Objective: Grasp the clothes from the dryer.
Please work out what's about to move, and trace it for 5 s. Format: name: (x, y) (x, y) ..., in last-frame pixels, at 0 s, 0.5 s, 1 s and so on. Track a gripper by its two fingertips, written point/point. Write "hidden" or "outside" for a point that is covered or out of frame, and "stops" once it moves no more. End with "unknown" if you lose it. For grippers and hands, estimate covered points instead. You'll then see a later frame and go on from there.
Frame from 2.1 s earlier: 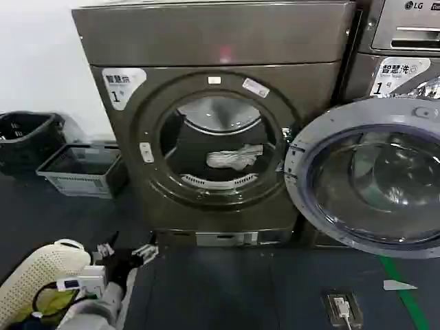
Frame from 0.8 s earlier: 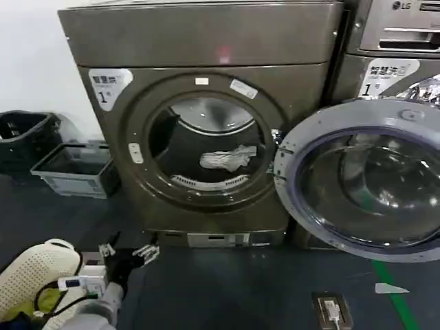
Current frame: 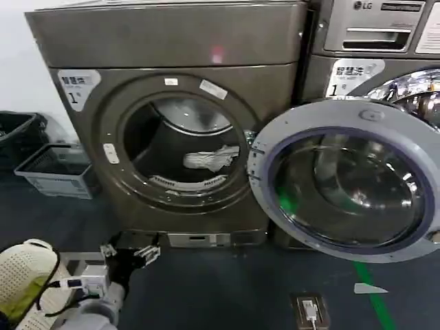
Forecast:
light gray cloth: (211, 159) (204, 159) (206, 159) (207, 166) (207, 172) (205, 180) (202, 190) (199, 202) (194, 212) stops
robot gripper: (122, 232)/(158, 234) (122, 232)/(159, 234) (122, 234)/(159, 236) (123, 234)/(160, 236) (124, 234)/(161, 236) (124, 235)/(160, 237) (124, 236)/(160, 238) (124, 237)/(161, 238) (126, 238)/(162, 239) (133, 222)/(167, 223) (142, 202)/(173, 203)

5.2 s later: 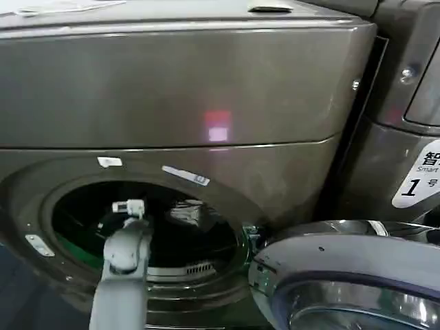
robot gripper: (146, 194)/(175, 195) (159, 182)/(186, 186) (162, 190)/(187, 194) (164, 200)/(188, 203) (167, 210)/(190, 211) (172, 217)/(192, 217) (182, 218)/(191, 219) (184, 213)/(192, 214) (171, 204)/(178, 205) (162, 196)/(167, 198) (163, 197)/(168, 199)

